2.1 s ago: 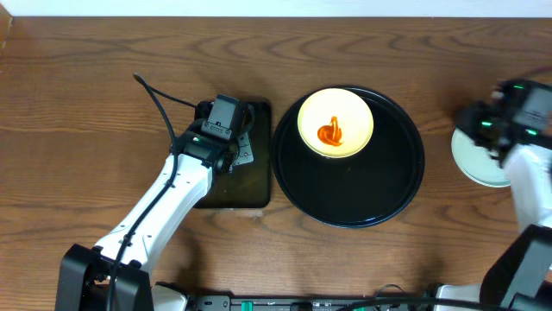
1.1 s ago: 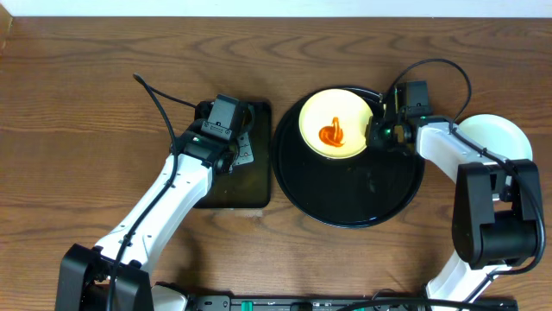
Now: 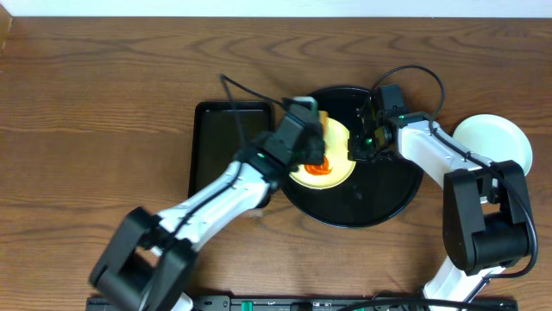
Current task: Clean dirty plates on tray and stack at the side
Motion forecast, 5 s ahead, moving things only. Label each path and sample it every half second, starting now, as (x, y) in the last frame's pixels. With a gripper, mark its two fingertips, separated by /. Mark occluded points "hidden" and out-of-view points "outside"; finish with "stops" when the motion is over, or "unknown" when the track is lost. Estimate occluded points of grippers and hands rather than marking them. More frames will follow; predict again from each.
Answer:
yellow plate: (318, 152) (317, 153) (318, 152) (318, 152) (318, 152) (318, 152) (318, 152) (318, 152) (316, 151) (320, 152) (334, 150)
green and yellow sponge: (316, 131) (332, 161) (323, 154) (307, 146) (304, 148) (309, 151) (310, 158) (296, 147) (292, 143) (287, 138) (284, 136)
round black tray: (348, 156) (348, 156) (348, 156) (348, 156) (348, 156) (348, 156) (348, 156) (347, 157) (346, 157) (351, 157) (363, 158)
robot's left gripper: (317, 133)/(318, 133) (339, 161)/(341, 161) (335, 166)/(337, 166) (310, 153)/(312, 152) (304, 157)/(306, 157) (324, 161)/(326, 161) (312, 163)/(314, 163) (288, 151)/(290, 150) (287, 150)/(289, 150) (279, 138)/(281, 137) (278, 140)/(280, 139)
robot's right gripper: (352, 155)/(352, 155) (351, 155)/(351, 155) (352, 155)/(352, 155) (352, 155)/(352, 155) (352, 155)/(352, 155) (352, 155)/(352, 155) (351, 157)/(351, 157) (350, 157)/(350, 157) (350, 157)/(350, 157) (359, 156)/(359, 156) (377, 153)/(377, 153)

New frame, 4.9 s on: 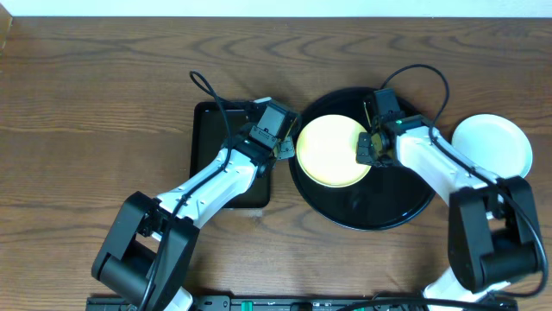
green and yellow sponge: (284, 136) (282, 136) (256, 137) (241, 140) (241, 145) (242, 150) (241, 148) (262, 153) (261, 159) stops
robot's left gripper: (277, 140)/(279, 139) (277, 139)/(278, 138) (242, 133)/(244, 132) (248, 144)/(249, 144) (239, 158)/(240, 157) (247, 156)/(248, 156) (244, 153)/(246, 152) (268, 159)/(270, 159) (254, 163)/(270, 164) (228, 158)/(257, 157) (220, 160)/(250, 155)
robot's right gripper: (373, 155)/(373, 155) (385, 143)/(386, 143) (374, 143)/(377, 143) (373, 144)/(375, 144) (373, 144)/(375, 145) (373, 145)/(375, 145) (373, 146)/(375, 146) (373, 146)/(375, 146) (372, 148)/(376, 149) (374, 152)/(381, 154) (364, 158)/(370, 160)

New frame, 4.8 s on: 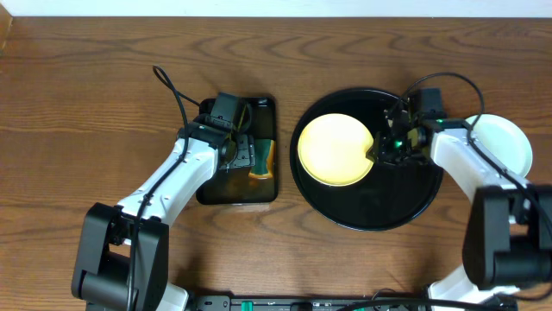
yellow plate: (336, 149) (334, 152) (365, 136) (378, 130) (374, 139) (376, 144) stops
robot's right gripper: (367, 155)/(374, 157) (366, 157)/(366, 157) (402, 132)/(402, 132) (418, 112)/(418, 112) (385, 97)/(385, 97) (408, 125)/(420, 126) (407, 149)/(418, 154) (395, 155)/(402, 159) (395, 157)/(401, 160) (418, 147)/(428, 152) (405, 162)/(413, 165)

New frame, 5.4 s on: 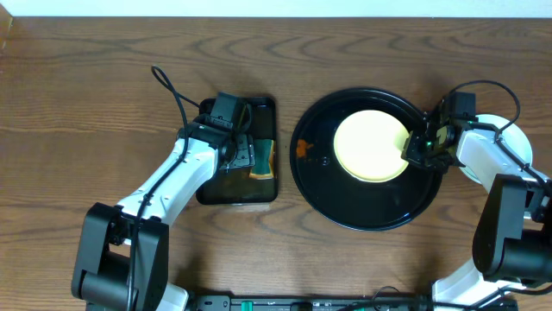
yellow plate: (372, 146) (375, 134) (383, 126) (380, 115) (379, 111) (406, 109) (455, 123) (497, 138) (496, 144) (494, 149) (493, 150)
robot's left gripper: (220, 160)/(250, 155) (220, 160)/(250, 155) (220, 160)/(250, 155) (220, 160)/(250, 155) (220, 160)/(250, 155) (220, 160)/(250, 155) (220, 160)/(250, 155) (220, 160)/(250, 155) (215, 159)/(245, 153) (194, 166)/(225, 159) (180, 177)/(214, 169)
robot's right gripper: (406, 156)/(406, 156) (409, 141)/(409, 141) (430, 122)/(430, 122) (408, 102)/(408, 102) (408, 98)/(408, 98) (443, 110)/(443, 110) (507, 138)/(507, 138) (532, 161)/(538, 170) (463, 130)/(480, 139) (386, 149)/(416, 148) (394, 157)/(441, 156)

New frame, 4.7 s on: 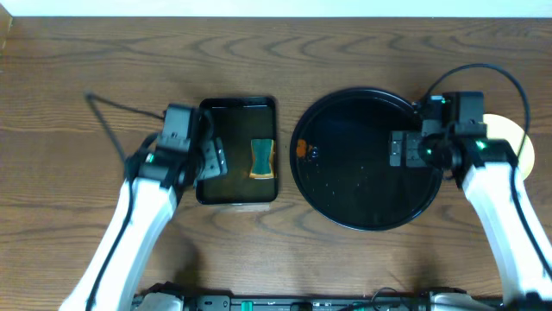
robot's left gripper: (189, 162)/(221, 154) (177, 185)/(210, 176) (178, 185)/(211, 177) (179, 186)/(212, 178) (180, 187)/(213, 178) (180, 187)/(213, 178) (180, 187)/(213, 178) (180, 187)/(213, 178) (180, 188)/(213, 179) (149, 174)/(183, 165) (142, 183)/(178, 177)
robot's right gripper: (386, 146)/(427, 145) (398, 168)/(445, 168) (398, 170)/(444, 171) (398, 173)/(444, 174) (410, 164)/(460, 164) (406, 171)/(455, 170) (401, 177)/(448, 176) stops

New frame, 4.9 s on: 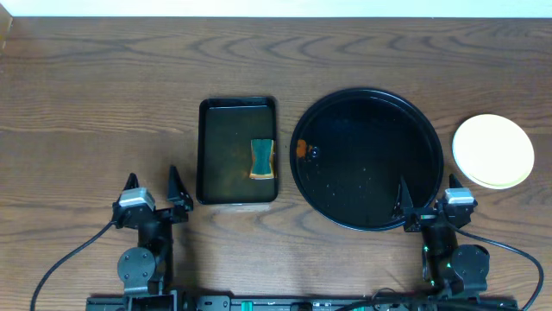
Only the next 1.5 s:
robot's left gripper: (137, 180)/(174, 173) (147, 185)/(183, 180) stops

